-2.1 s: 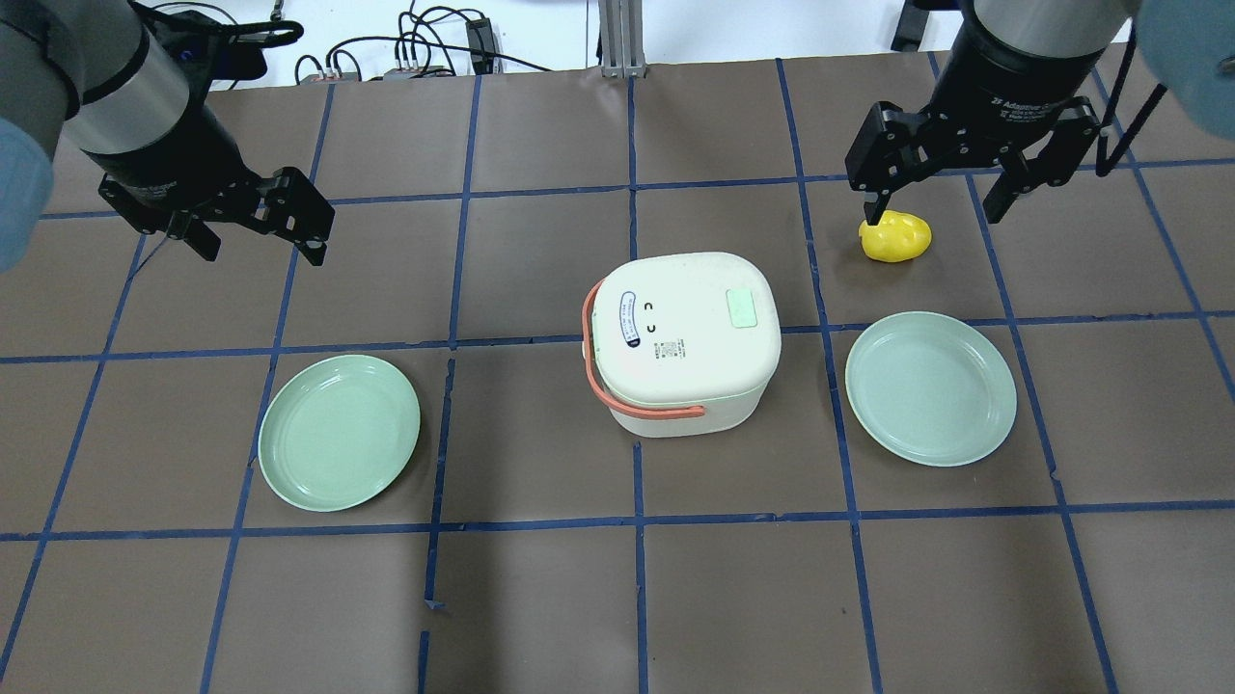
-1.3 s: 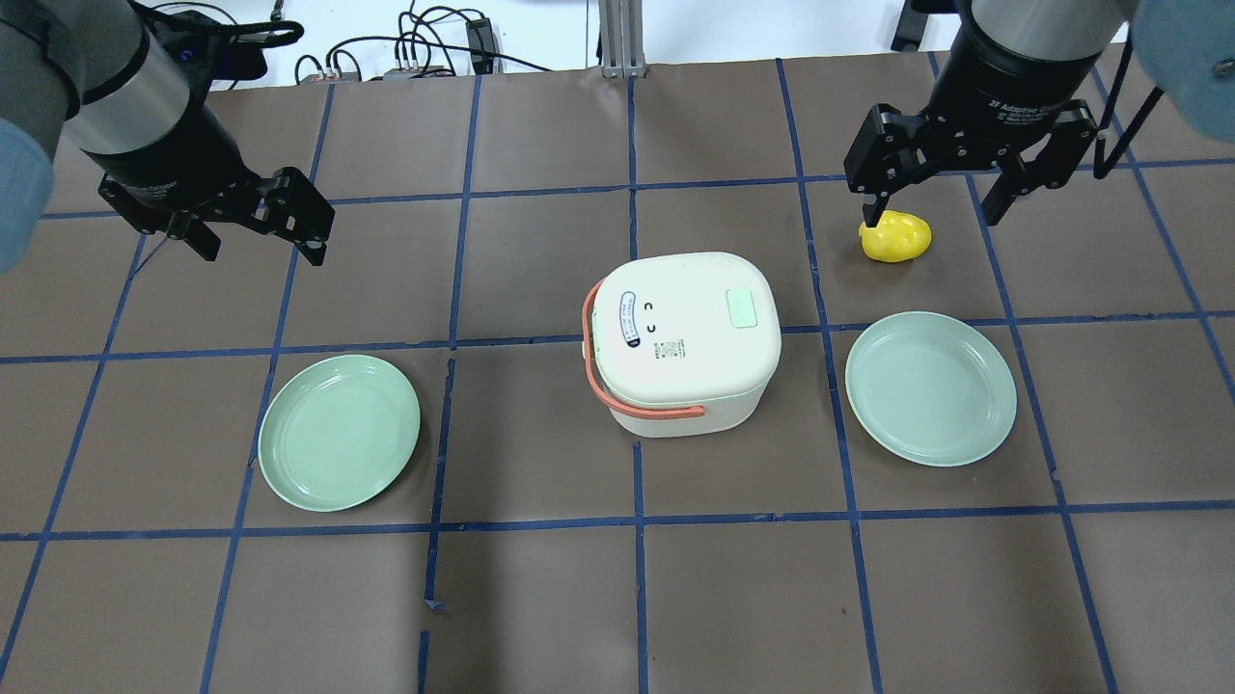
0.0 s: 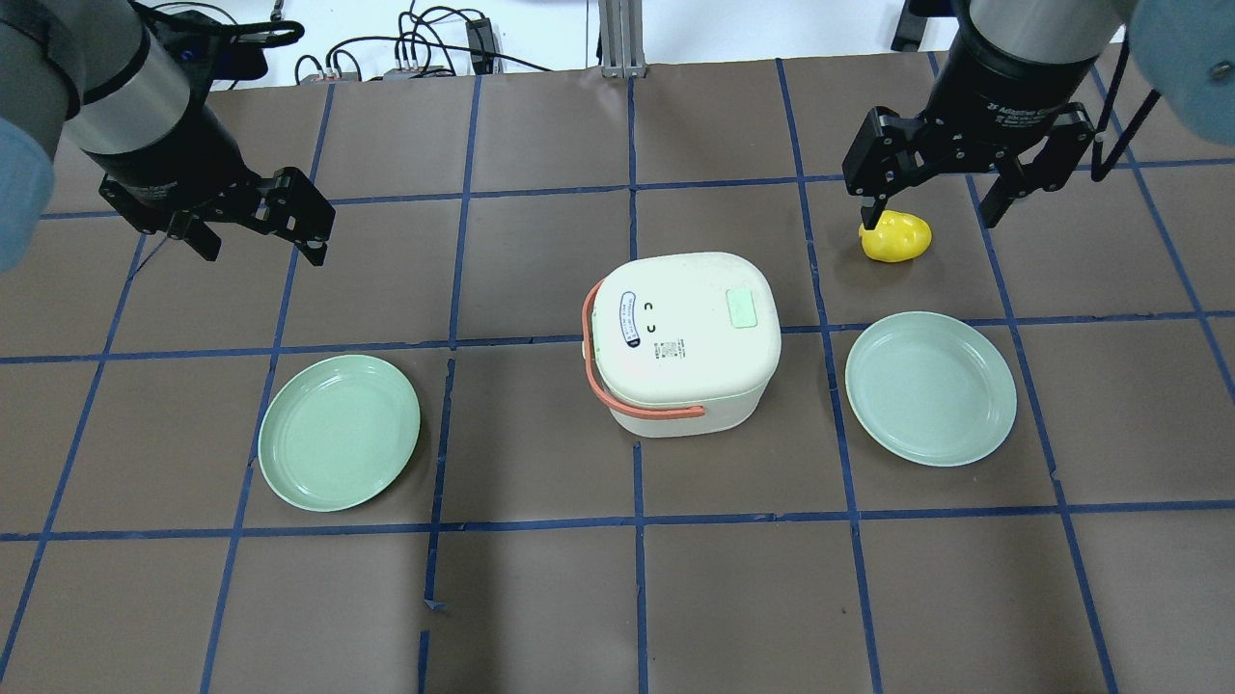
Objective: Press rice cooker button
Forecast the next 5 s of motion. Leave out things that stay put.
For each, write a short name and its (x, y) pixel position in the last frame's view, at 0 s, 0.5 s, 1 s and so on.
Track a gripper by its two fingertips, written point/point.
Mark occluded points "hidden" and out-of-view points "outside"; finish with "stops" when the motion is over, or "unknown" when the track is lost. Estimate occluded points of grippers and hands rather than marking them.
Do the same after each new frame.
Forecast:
robot's right gripper: (870, 221)/(980, 219) (870, 222)/(977, 220) (871, 237)/(920, 238) (816, 242)/(817, 242) (757, 269)/(758, 269) (757, 295)/(758, 295) (753, 299)/(754, 299) (750, 298)/(750, 298) stops

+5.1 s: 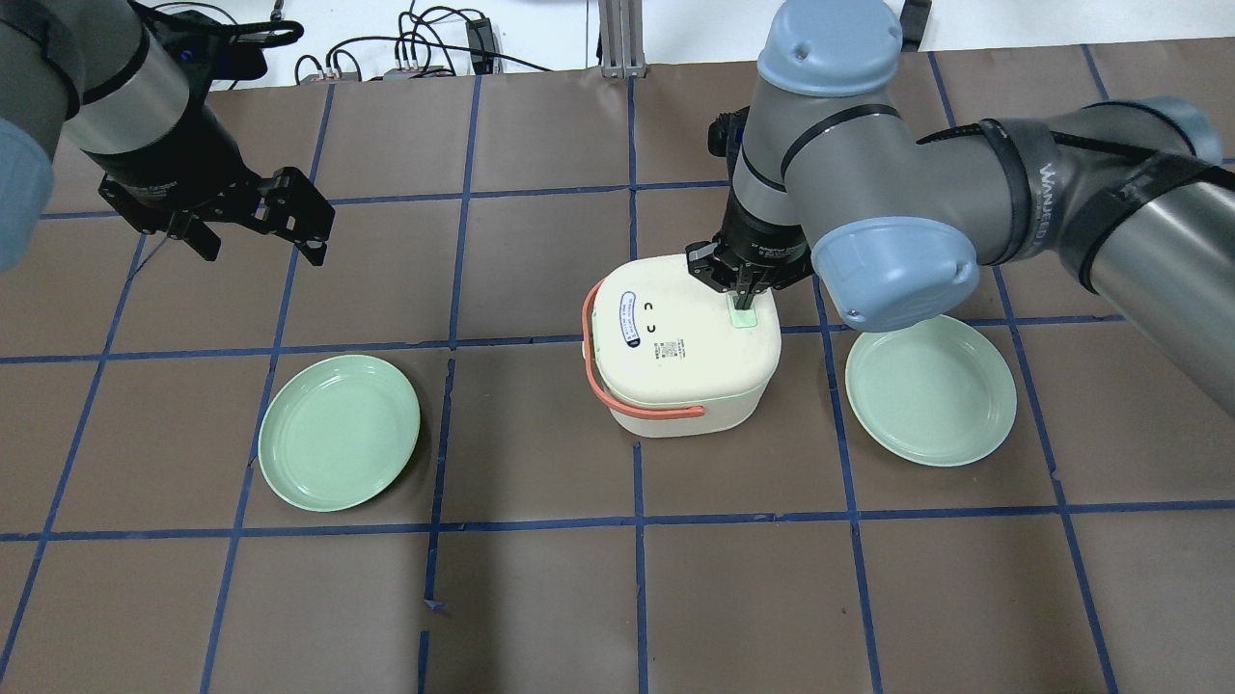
white rice cooker lid: (685, 326) (685, 326) (685, 326) (685, 326) (685, 326) (685, 326) (685, 324) (685, 314) (650, 300) (600, 285) (602, 285)
robot's right gripper: (742, 300)/(743, 300) (743, 300)/(743, 300) (742, 301)/(742, 301) (742, 303)/(742, 303) (742, 303)/(742, 303) (742, 300)/(742, 300) (741, 288)/(741, 288) (746, 257)/(760, 256) (780, 225)/(843, 221) (839, 179)/(932, 175) (862, 173)/(968, 168)

